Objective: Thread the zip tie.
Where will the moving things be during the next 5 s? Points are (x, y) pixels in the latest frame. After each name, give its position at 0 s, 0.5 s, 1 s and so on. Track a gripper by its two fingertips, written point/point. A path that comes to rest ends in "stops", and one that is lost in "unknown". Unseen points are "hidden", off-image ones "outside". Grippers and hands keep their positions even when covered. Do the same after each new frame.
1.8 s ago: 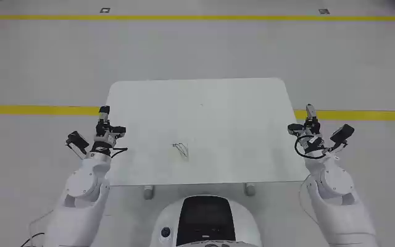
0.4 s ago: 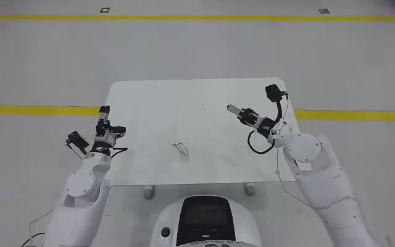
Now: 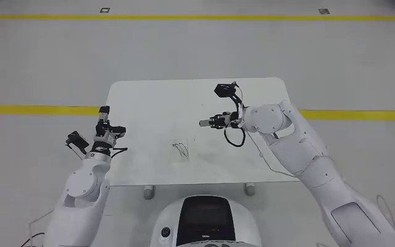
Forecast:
robot's right gripper: (199, 124)/(224, 120) (195, 129)/(220, 125) (174, 136)/(198, 122) (165, 147)/(188, 131) (163, 155)/(188, 136) (161, 155)/(187, 137) (161, 157)/(188, 139) (161, 157)/(188, 137) (159, 153)/(184, 134) stops

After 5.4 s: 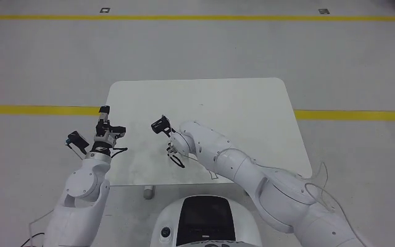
robot's right gripper: (169, 150)/(177, 144) (176, 152)/(176, 151) (182, 155)/(182, 154) (188, 156)/(188, 155) (181, 157)/(186, 152) (184, 157)/(187, 154) (185, 156)/(185, 156) (184, 155)/(184, 154) (184, 151)/(184, 151) (182, 149)/(183, 149) (183, 148)/(184, 147)

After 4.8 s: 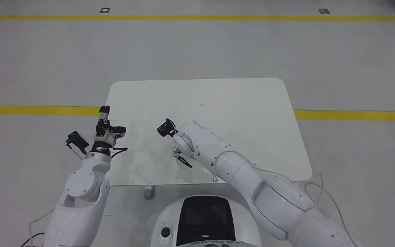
black zip tie: hidden (180, 147) (177, 145) (174, 140) (169, 134) (167, 129) (167, 124) (168, 122) stops
robot's left gripper: (120, 128)/(105, 107) (120, 128)/(105, 107) (120, 128)/(105, 107) (120, 128)/(105, 107) (120, 128)/(105, 107) (120, 128)/(105, 107) (120, 128)/(105, 107) (120, 128)/(105, 107) (121, 119)/(114, 102) (124, 114)/(135, 112) (131, 112)/(163, 135)
robot's right gripper: (183, 148)/(183, 147) (182, 147)/(183, 146) (177, 143)/(177, 143) (175, 144)/(176, 143) (169, 135)/(169, 135) (165, 130)/(165, 130) (165, 123)/(165, 123) (167, 121)/(167, 121) stops

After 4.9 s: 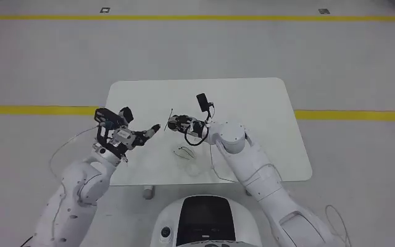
black zip tie: (169, 120) (171, 119) (172, 118) (171, 115) (168, 117) (166, 117) (165, 118) (164, 120) (163, 121) (160, 124) (159, 122)
robot's left gripper: (128, 110)/(160, 128) (132, 115)/(161, 143) (141, 106)/(162, 140) (145, 113)/(162, 146) (149, 112)/(163, 146) (150, 111)/(161, 141) (160, 125)/(162, 131) (161, 123)/(163, 130) (161, 127)/(161, 127) (159, 127)/(159, 127) (155, 124)/(155, 124)
robot's right gripper: (168, 119)/(168, 120) (172, 118)/(172, 119) (171, 116)/(171, 117) (170, 115)/(171, 115) (167, 115)/(167, 116) (166, 117)/(166, 117) (165, 118)/(165, 118) (163, 119)/(164, 119) (162, 122)/(162, 122) (160, 114)/(169, 127) (167, 104)/(180, 126)

